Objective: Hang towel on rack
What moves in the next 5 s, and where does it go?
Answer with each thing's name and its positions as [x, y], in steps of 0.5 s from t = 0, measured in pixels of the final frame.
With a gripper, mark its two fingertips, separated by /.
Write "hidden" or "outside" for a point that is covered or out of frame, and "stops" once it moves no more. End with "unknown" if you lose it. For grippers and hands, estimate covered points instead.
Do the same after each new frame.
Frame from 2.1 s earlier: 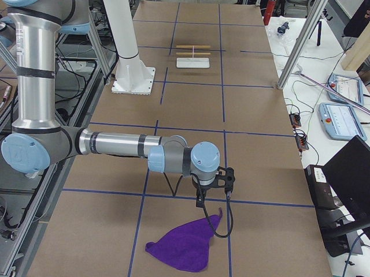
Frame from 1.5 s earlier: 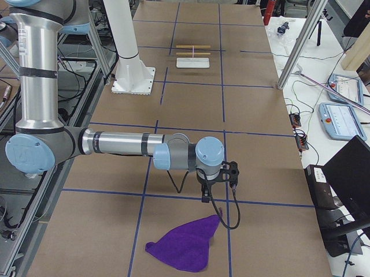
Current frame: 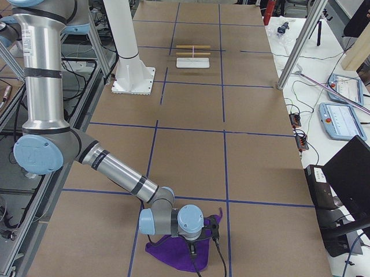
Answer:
purple towel: [186, 244] [186, 244] [187, 244] [187, 244] [197, 231] [216, 202] [232, 161] [234, 120] [222, 97] [209, 74] [201, 60]
robot's left gripper: outside outside outside outside outside outside outside outside [226, 6]/[224, 9] [222, 21]/[223, 19] [213, 41]/[217, 38]
robot's right gripper: [190, 229]/[192, 251] [188, 230]/[191, 252] [187, 232]/[189, 252] [188, 239]/[188, 244] [196, 231]/[196, 232] [217, 201]/[218, 202] [239, 150]/[240, 151] [243, 99]/[243, 100] [230, 70]/[230, 71] [212, 52]/[212, 53] [201, 48]/[201, 49]

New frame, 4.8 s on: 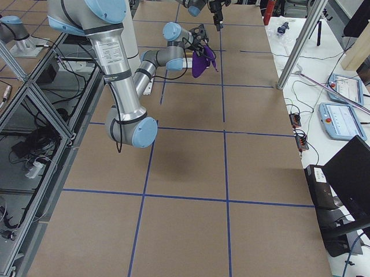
purple towel: [202, 60] [199, 59] [196, 58] [194, 57] [194, 57] [193, 56] [195, 60] [199, 65] [202, 62] [204, 59] [199, 58]
robot's left gripper: [218, 32]/[221, 29] [207, 50]/[212, 47] [207, 54]/[212, 50] [204, 57]/[209, 53] [201, 58]/[205, 56] [202, 58]/[202, 58] [202, 57]/[202, 57] [202, 57]/[202, 57] [202, 56]/[202, 56] [208, 50]/[208, 50] [206, 48]/[206, 48]
robot's right gripper: [204, 49]/[204, 50] [197, 47]/[197, 47] [196, 45]/[196, 46] [195, 44]/[195, 45] [195, 44]/[195, 45] [194, 43]/[195, 44] [193, 41]/[195, 47] [185, 41]/[191, 55] [185, 55]/[190, 70] [193, 90]/[198, 106] [193, 121]/[197, 137]

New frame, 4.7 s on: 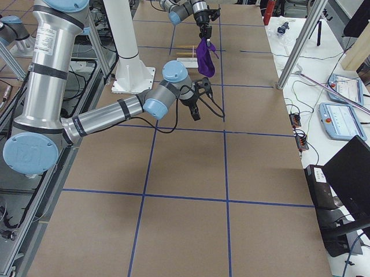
purple towel: [205, 58] [196, 58] [187, 58] [182, 58] [184, 56] [189, 54] [192, 54] [194, 54] stops
robot's left gripper: [208, 48]/[209, 48] [203, 49]/[204, 49] [193, 48]/[193, 48] [189, 48]/[189, 48] [190, 45]/[191, 45] [197, 38]/[198, 38] [198, 39]/[198, 39] [197, 38]/[198, 39] [196, 32]/[201, 37] [206, 19]/[209, 26] [215, 8]/[214, 15]
robot's right gripper: [194, 102]/[199, 118] [191, 127]/[195, 143] [188, 136]/[190, 152] [194, 139]/[197, 155] [197, 138]/[200, 154] [200, 135]/[203, 151] [201, 134]/[205, 150] [201, 134]/[205, 150] [202, 135]/[205, 150] [201, 138]/[204, 154] [202, 142]/[204, 158]

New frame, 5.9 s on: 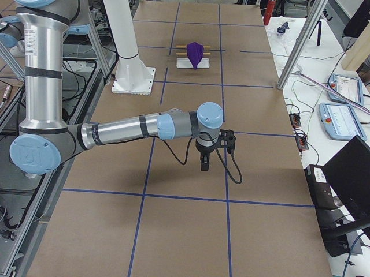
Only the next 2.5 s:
robot's right gripper: [204, 149]/[204, 167] [202, 159]/[202, 179] [201, 171]/[201, 191] [207, 170]/[205, 191] [210, 171]/[208, 191] [210, 170]/[209, 191]

